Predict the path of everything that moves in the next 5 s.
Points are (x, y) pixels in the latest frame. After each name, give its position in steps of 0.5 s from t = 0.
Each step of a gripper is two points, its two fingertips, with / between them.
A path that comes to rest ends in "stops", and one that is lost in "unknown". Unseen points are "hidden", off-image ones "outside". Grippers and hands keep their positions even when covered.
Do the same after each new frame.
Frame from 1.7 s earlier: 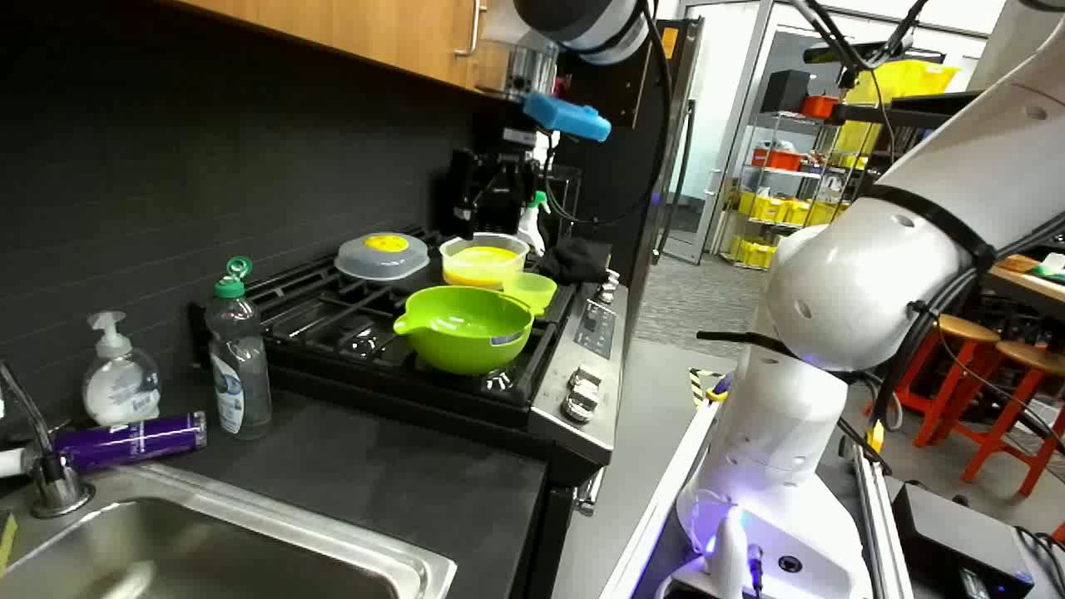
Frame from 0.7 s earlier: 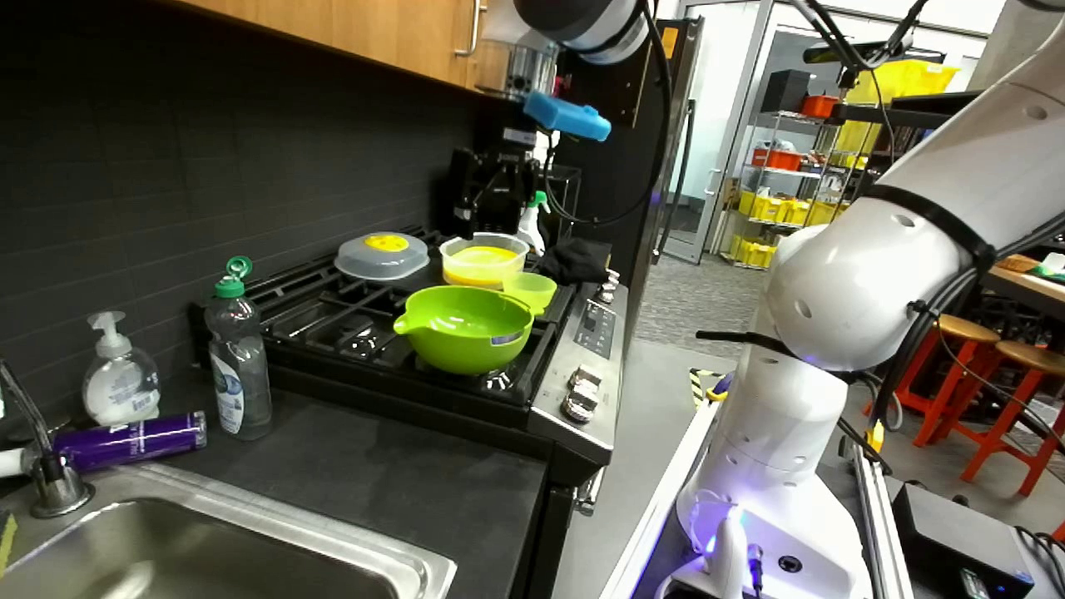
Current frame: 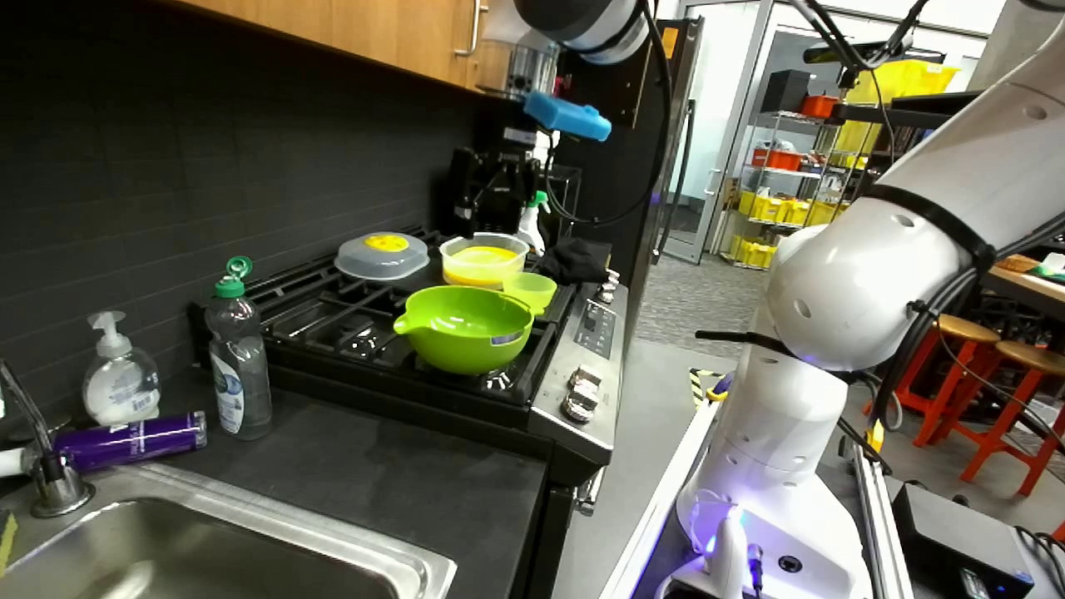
gripper: (507, 233)/(467, 238) (512, 219)/(470, 220) (520, 220)/(479, 219) (526, 238)/(485, 239) (513, 267)/(466, 268) (479, 299)/(420, 290) (484, 289)/(428, 272) (462, 284)/(400, 268) (448, 294)/(383, 281) (446, 306)/(383, 295) (447, 311)/(384, 302)

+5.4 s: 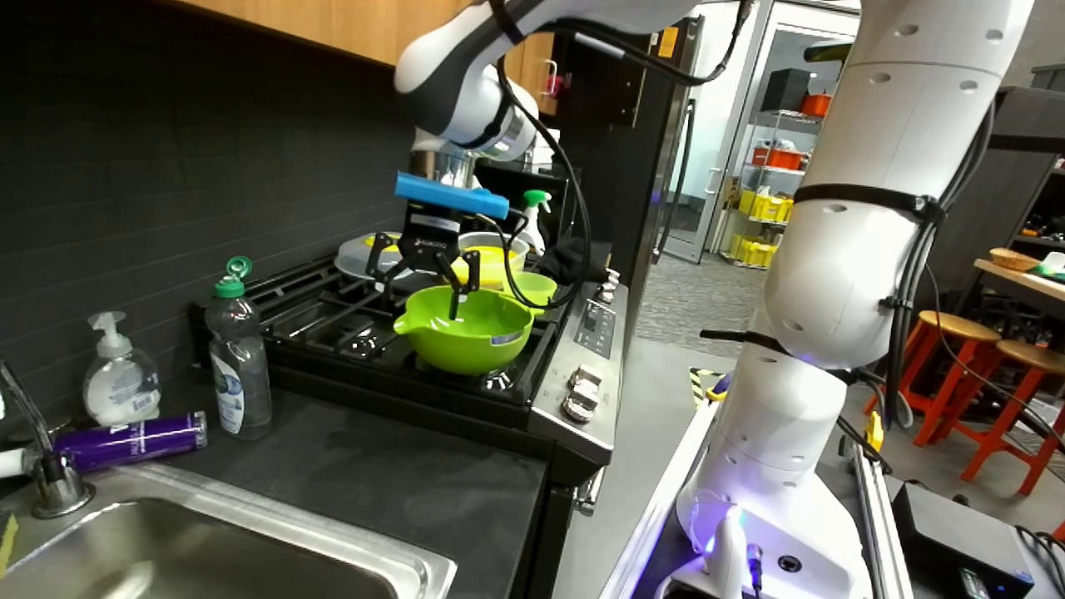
gripper: (450, 319)/(388, 312) (443, 323)/(381, 315) (423, 291)/(365, 276) (417, 301)/(361, 287) (416, 307)/(359, 292) (418, 307)/(361, 293) (436, 312)/(379, 296) (444, 312)/(386, 293) (439, 321)/(379, 302) stops

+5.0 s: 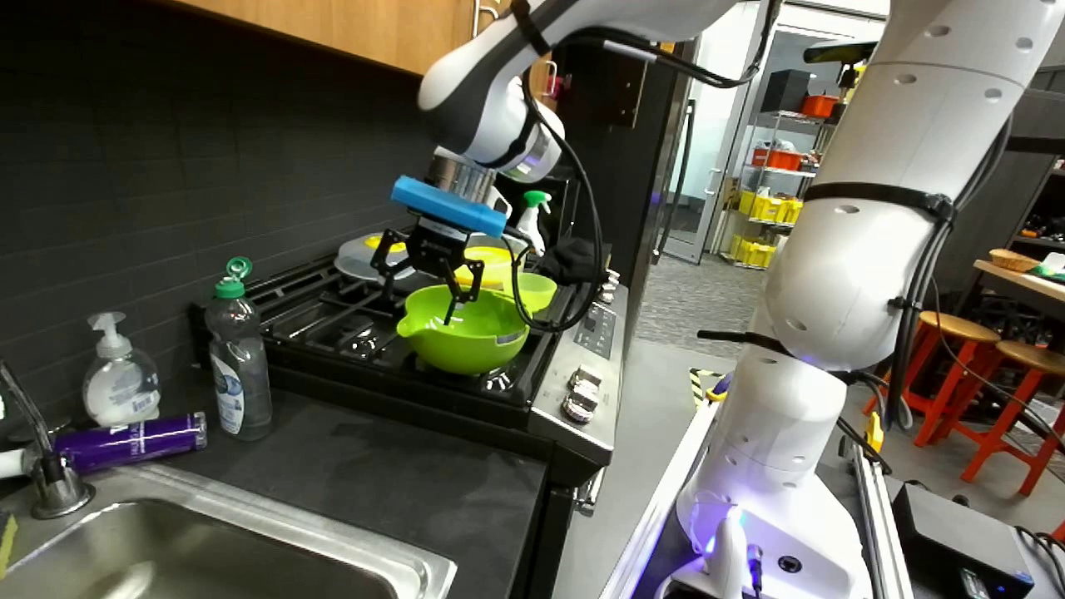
large green mixing bowl with spout: (468, 328) (468, 328) (468, 328) (469, 326) (471, 325) (473, 324) (474, 308) (474, 287) (473, 256) (469, 242) (449, 226)
gripper: (444, 323)/(386, 303) (446, 327)/(388, 309) (431, 334)/(399, 325) (412, 322)/(404, 319) (413, 318)/(406, 316) (415, 310)/(413, 309) (416, 290)/(415, 289) (415, 267)/(414, 267) (410, 232)/(409, 232) (409, 214)/(407, 213) (390, 188)/(389, 187)

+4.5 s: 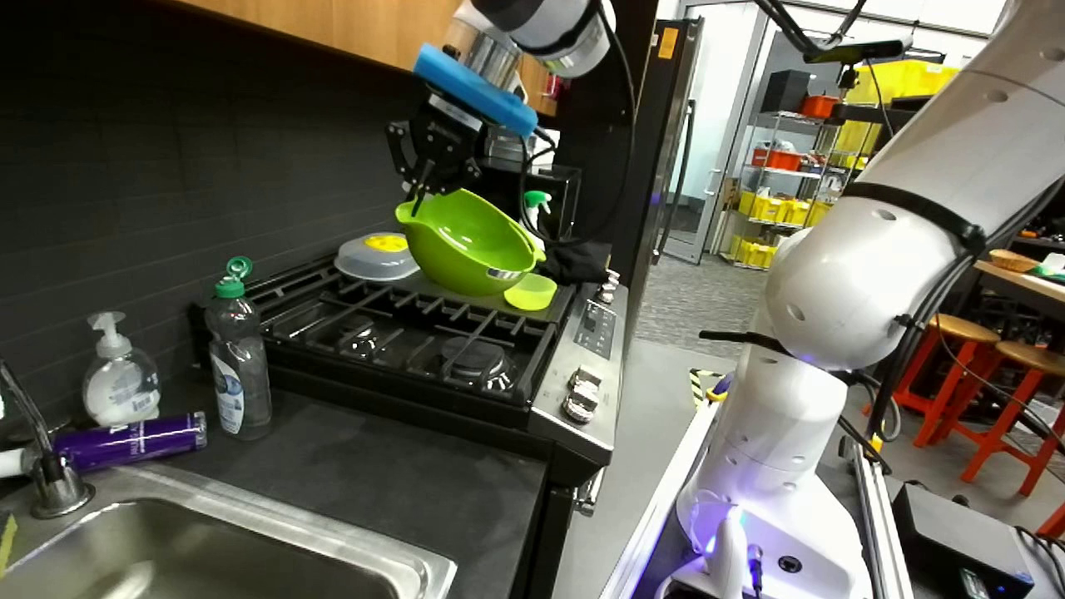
large green mixing bowl with spout: (469, 241) (448, 225) (447, 221) (457, 224) (495, 227) (523, 213) (532, 199) (530, 183) (531, 167) (535, 162) (539, 163)
gripper: (409, 213)/(407, 212) (389, 186)/(387, 185) (378, 171)/(377, 170) (394, 187)/(393, 186) (435, 213)/(434, 212) (466, 210)/(464, 210) (475, 203)/(474, 204) (479, 194)/(478, 194) (495, 170)/(494, 171) (501, 161)/(500, 161) (506, 160)/(505, 160)

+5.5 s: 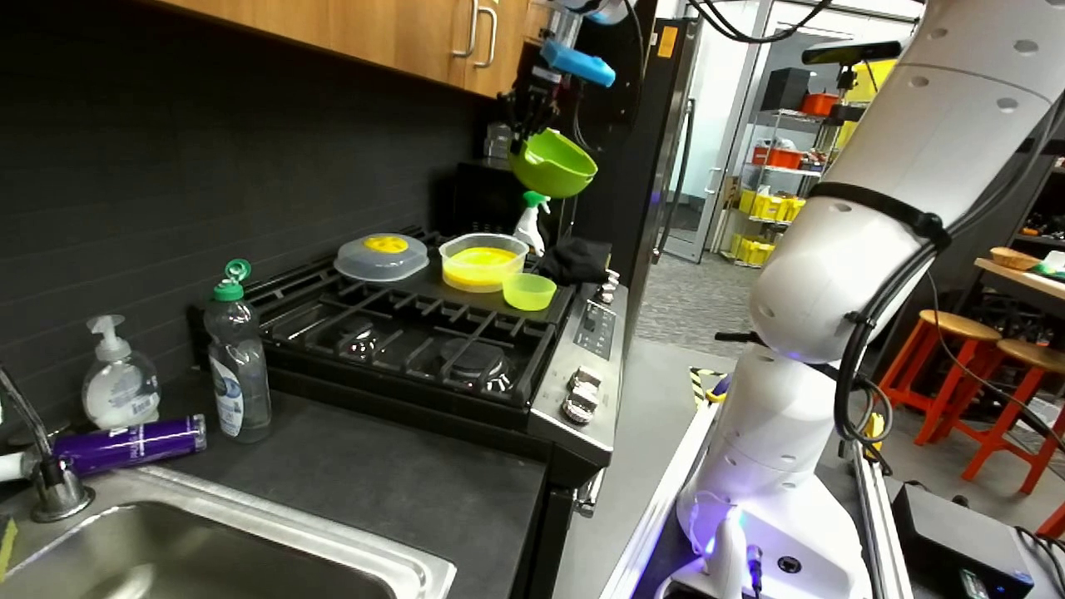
large green mixing bowl with spout: (553, 163) (557, 171) (572, 189) (568, 198) (571, 201) (564, 190) (551, 176) (490, 185) (499, 210) (522, 232) (516, 236)
gripper: (518, 152)/(517, 152) (523, 157)/(522, 157) (538, 174)/(537, 174) (532, 180)/(531, 179) (540, 182)/(539, 182) (543, 178)/(542, 178) (516, 145)/(515, 145) (442, 144)/(441, 143) (451, 186)/(450, 185) (480, 194)/(479, 193) (465, 189)/(463, 188)

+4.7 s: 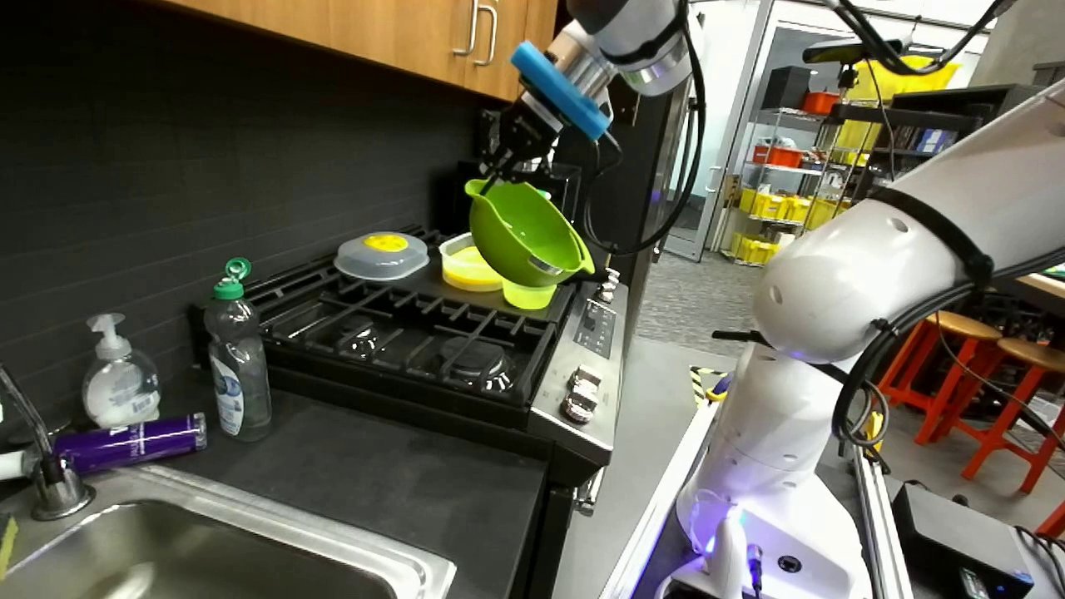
large green mixing bowl with spout: (526, 233) (507, 238) (500, 242) (493, 239) (480, 226) (476, 216) (487, 210) (492, 213) (491, 220) (495, 218) (503, 218)
gripper: (479, 193)/(478, 192) (454, 190)/(453, 189) (451, 199)/(450, 198) (446, 195)/(444, 194) (427, 180)/(426, 179) (427, 175)/(426, 174) (445, 171)/(444, 170) (448, 168)/(447, 167) (446, 174)/(445, 173) (451, 174)/(450, 173) (460, 175)/(459, 174)

